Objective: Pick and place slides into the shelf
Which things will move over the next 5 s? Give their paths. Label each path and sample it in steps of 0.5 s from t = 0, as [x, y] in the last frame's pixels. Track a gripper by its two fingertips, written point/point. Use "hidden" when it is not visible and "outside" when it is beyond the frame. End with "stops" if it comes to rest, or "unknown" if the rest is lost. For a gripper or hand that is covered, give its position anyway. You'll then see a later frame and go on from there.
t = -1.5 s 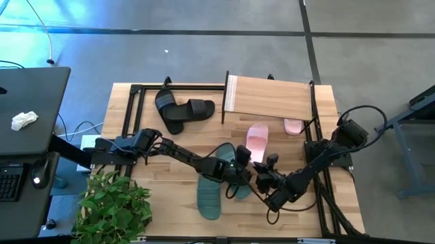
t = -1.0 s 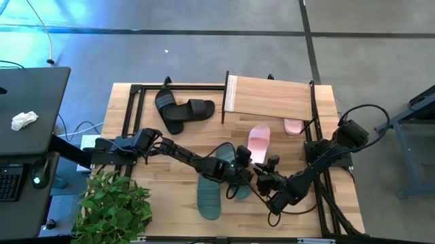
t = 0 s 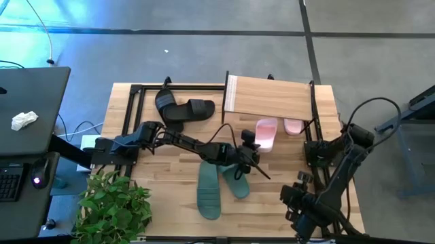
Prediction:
pink slide: [266, 134] [267, 131] [269, 127] [269, 123] stops
teal slide: [232, 171] [232, 172] [231, 172] [230, 172] [230, 172] [230, 172] [230, 172] [225, 174] [217, 175] stops
robot's left gripper: [260, 146]/[259, 148] [263, 141]/[263, 143] [265, 138]/[264, 140] [265, 134]/[265, 136] [269, 136]/[267, 140] [269, 135]/[266, 142] [266, 137]/[261, 148] [252, 144]/[245, 156] [249, 140]/[243, 150] [247, 119]/[243, 130] [252, 112]/[248, 125]
robot's right gripper: [289, 194]/[290, 189] [283, 182]/[283, 180] [279, 173]/[280, 171] [278, 172]/[279, 170] [279, 173]/[280, 170] [279, 173]/[280, 170] [279, 173]/[280, 170] [277, 164]/[280, 158] [270, 157]/[273, 150] [275, 163]/[278, 157] [276, 161]/[280, 155]

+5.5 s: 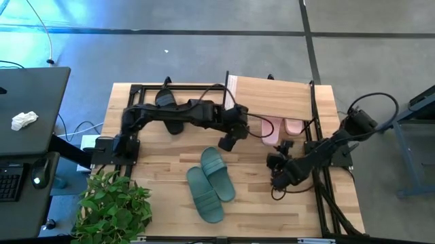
robot's left gripper: [246, 125]/[241, 138] [235, 118]/[231, 131] [228, 117]/[225, 130] stops
robot's right gripper: [272, 153]/[274, 147] [267, 149]/[268, 142] [267, 147]/[268, 141] [268, 142]/[268, 141] [271, 137]/[271, 137] [271, 132]/[271, 132] [271, 131]/[271, 131] [271, 133]/[271, 132] [270, 135]/[271, 130] [273, 136]/[275, 129] [273, 143]/[276, 136]

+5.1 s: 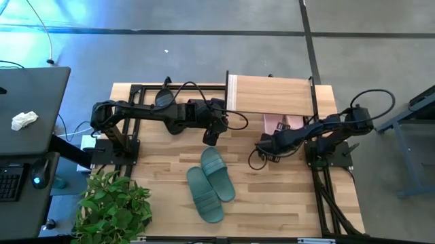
robot's left gripper: [228, 116]/[225, 129] [226, 118]/[223, 130] [225, 119]/[222, 131] [225, 118]/[222, 131] [226, 118]/[222, 131] [225, 118]/[222, 131] [225, 118]/[222, 131] [226, 122]/[222, 134] [235, 142]/[227, 154] [228, 126]/[223, 139] [221, 128]/[216, 140]
robot's right gripper: [273, 144]/[275, 138] [273, 146]/[275, 140] [263, 142]/[264, 141] [269, 142]/[269, 142] [273, 138]/[273, 138] [274, 135]/[274, 135] [272, 138]/[272, 138] [267, 143]/[267, 141] [251, 162]/[250, 159] [251, 178]/[249, 173] [251, 185]/[248, 177]

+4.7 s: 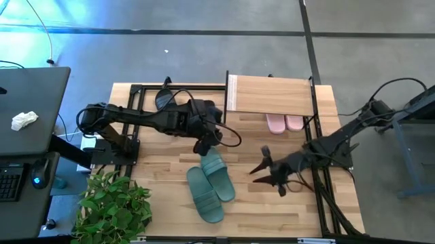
teal slide: [217, 174] [217, 174] [217, 174] [217, 173] [219, 169] [221, 165] [223, 161] [230, 154] [239, 147] [238, 152] [232, 157]
robot's left gripper: [225, 126]/[220, 139] [221, 129]/[216, 141] [222, 130]/[216, 143] [222, 130]/[217, 143] [222, 131]/[217, 144] [223, 131]/[217, 144] [227, 132]/[222, 144] [227, 138]/[221, 149] [231, 156]/[223, 163] [233, 162]/[225, 171] [233, 162]/[224, 170]
robot's right gripper: [253, 182]/[250, 175] [248, 190]/[244, 183] [240, 196]/[236, 191] [232, 195]/[228, 191] [233, 197]/[229, 193] [229, 194]/[227, 191] [228, 184]/[228, 183] [237, 167]/[237, 167] [241, 166]/[241, 166] [243, 173]/[243, 172] [236, 179]/[235, 179]

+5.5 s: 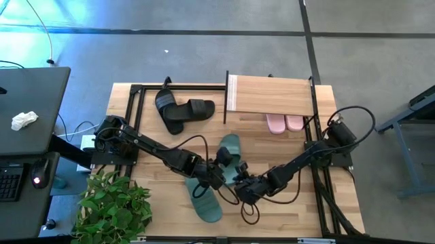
teal slide: [203, 195] [203, 195] [203, 195] [203, 195] [203, 195] [203, 195] [204, 193] [205, 189] [207, 184] [210, 173] [215, 160]
robot's left gripper: [233, 162]/[224, 170] [232, 163]/[224, 171] [226, 163]/[218, 172] [215, 178]/[207, 189] [205, 182]/[198, 193] [206, 189]/[201, 200] [205, 195]/[201, 206] [204, 199]/[203, 201] [205, 197]/[205, 197] [205, 183]/[205, 183] [209, 170]/[209, 170]
robot's right gripper: [235, 184]/[233, 180] [236, 186]/[233, 178] [238, 187]/[235, 179] [239, 189]/[237, 180] [244, 195]/[241, 186] [246, 198]/[242, 189] [245, 198]/[241, 189] [248, 195]/[244, 186] [251, 181]/[249, 174] [259, 158]/[259, 153] [269, 141]/[272, 135]

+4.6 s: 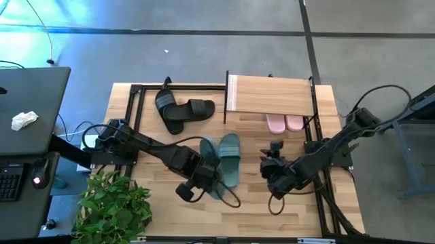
teal slide: [212, 168] [216, 159] [218, 160] [218, 160] [219, 160] [220, 157] [220, 156] [232, 144] [248, 129] [261, 127] [271, 144]
robot's left gripper: [206, 180]/[206, 181] [210, 168]/[210, 168] [209, 162]/[208, 162] [209, 163]/[209, 163] [210, 162]/[210, 162] [214, 163]/[214, 163] [214, 163]/[214, 164] [211, 160]/[209, 163] [220, 157]/[216, 164] [241, 133]/[237, 142] [245, 119]/[241, 127]
robot's right gripper: [260, 156]/[260, 151] [269, 139]/[272, 133] [250, 133]/[251, 127] [230, 143]/[231, 137] [228, 143]/[229, 137] [224, 146]/[225, 140] [223, 142]/[224, 139] [224, 137]/[224, 135] [241, 120]/[241, 118] [275, 120]/[275, 118] [281, 145]/[282, 143]

